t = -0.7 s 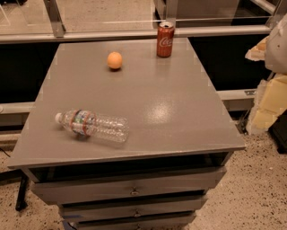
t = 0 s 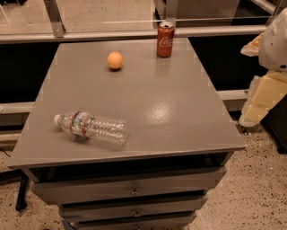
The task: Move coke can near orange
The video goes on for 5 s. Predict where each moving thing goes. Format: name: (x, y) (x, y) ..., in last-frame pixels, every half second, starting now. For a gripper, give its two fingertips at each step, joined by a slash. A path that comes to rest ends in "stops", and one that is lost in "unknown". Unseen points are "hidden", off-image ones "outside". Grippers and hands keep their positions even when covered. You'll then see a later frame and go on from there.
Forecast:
robot gripper: (244, 123)/(242, 51) (223, 103)/(228, 39) (200, 85)/(214, 28) (194, 80)/(212, 25) (185, 78)/(208, 30) (176, 78)/(203, 39) (167, 72)/(200, 42) (161, 61)/(198, 40) (158, 52)/(193, 35) (154, 47)/(186, 33) (153, 47)/(174, 36)

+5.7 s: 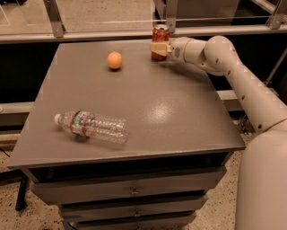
red coke can: (160, 43) (155, 43) (146, 42) (137, 42) (134, 46) (130, 50) (130, 53) (130, 55) stops
robot gripper: (151, 47)/(158, 39) (146, 47)/(152, 39) (137, 47)/(143, 39) (128, 48)/(135, 39) (125, 53)/(131, 43) (122, 57)/(128, 46) (121, 60)/(128, 49) (119, 65)/(137, 47) (131, 69)/(156, 47) (152, 72)/(180, 47) (172, 75)/(204, 48)

